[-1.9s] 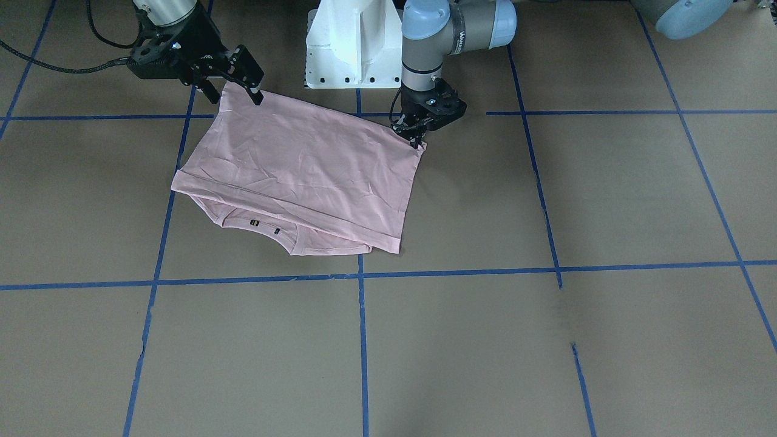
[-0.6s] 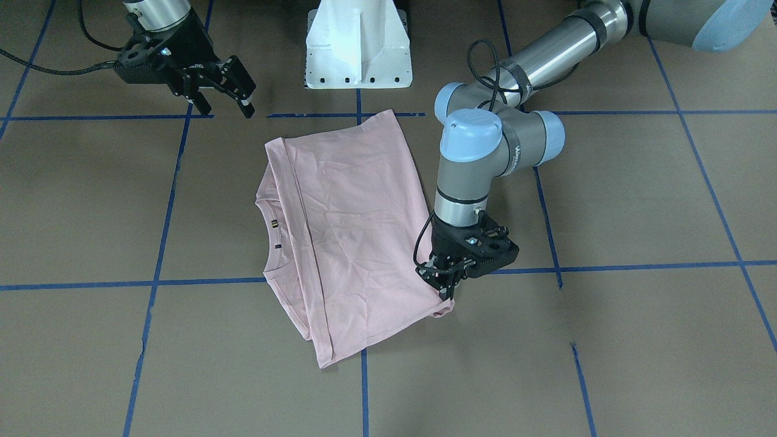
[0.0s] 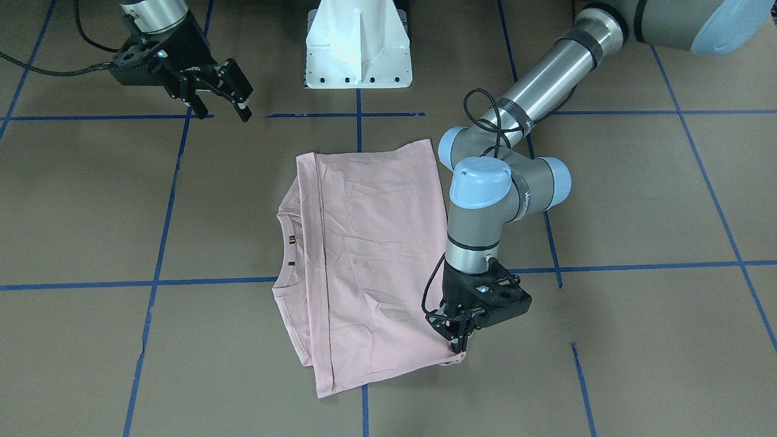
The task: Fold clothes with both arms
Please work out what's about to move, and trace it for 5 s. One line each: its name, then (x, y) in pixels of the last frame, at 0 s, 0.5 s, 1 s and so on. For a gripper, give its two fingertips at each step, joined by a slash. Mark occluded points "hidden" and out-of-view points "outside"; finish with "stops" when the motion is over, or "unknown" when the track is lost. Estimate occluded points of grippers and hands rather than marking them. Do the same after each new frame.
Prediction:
robot's left gripper: (458, 350)/(457, 350) (476, 338)/(441, 348) (480, 227)/(441, 241) (447, 149)/(419, 167) (436, 131)/(412, 149) (435, 132)/(412, 150) (435, 135)/(413, 152) (424, 146)/(422, 147) (419, 141)/(419, 142) stops
robot's right gripper: (247, 119)/(207, 117) (244, 124)/(204, 121) (255, 129)/(214, 127) (255, 135)/(214, 132) (257, 135)/(216, 132) (256, 137)/(216, 134) (256, 137)/(215, 134) (257, 137)/(216, 134) (257, 140)/(217, 136) (288, 170)/(252, 157) (312, 175)/(279, 160)

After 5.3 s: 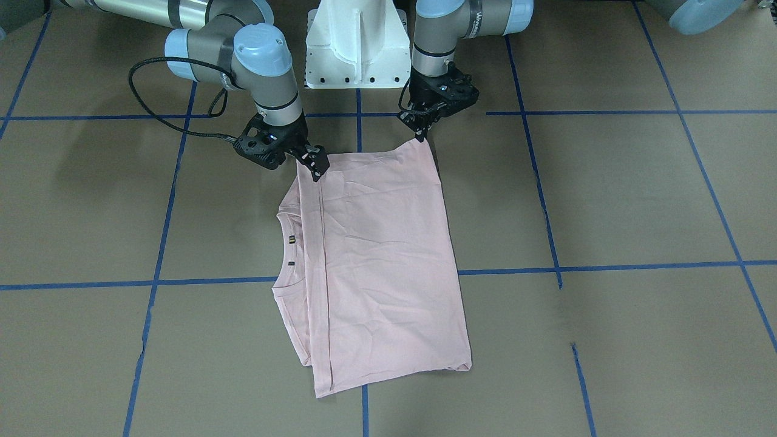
pink T-shirt: (370, 267) (370, 265) (370, 264) (369, 262) (368, 254) (367, 244) (367, 235) (368, 224) (370, 237) (373, 255) (376, 274)
robot's left gripper: (420, 141)/(420, 141) (421, 142)/(420, 142) (422, 143)/(421, 143) (422, 143)/(422, 144) (423, 145)/(422, 145) (423, 133)/(422, 134) (420, 100)/(419, 100) (424, 106)/(423, 106) (434, 154)/(433, 154) (439, 174)/(439, 174) (466, 272)/(464, 273)
robot's right gripper: (317, 178)/(284, 163) (318, 178)/(285, 163) (317, 177)/(289, 164) (309, 173)/(302, 170) (310, 172)/(308, 171) (310, 159)/(308, 159) (311, 131)/(309, 131) (309, 137)/(307, 137) (305, 180)/(303, 180) (307, 201)/(305, 201) (315, 302)/(311, 300)

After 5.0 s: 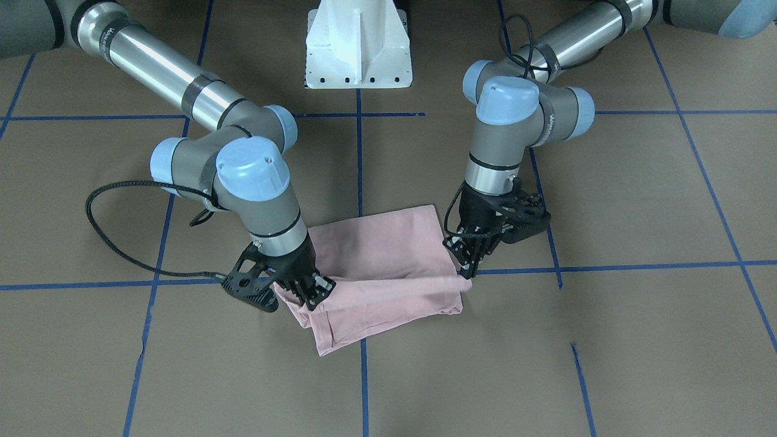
robot's left gripper: (466, 273)/(464, 274) (516, 302)/(483, 315) (551, 293)/(508, 302) (691, 271)/(638, 270) outside/(751, 198) outside outside outside outside stops
robot's right gripper: (315, 302)/(311, 301) (309, 361)/(276, 345) (227, 397)/(177, 378) (4, 375)/outside outside outside outside outside outside outside outside

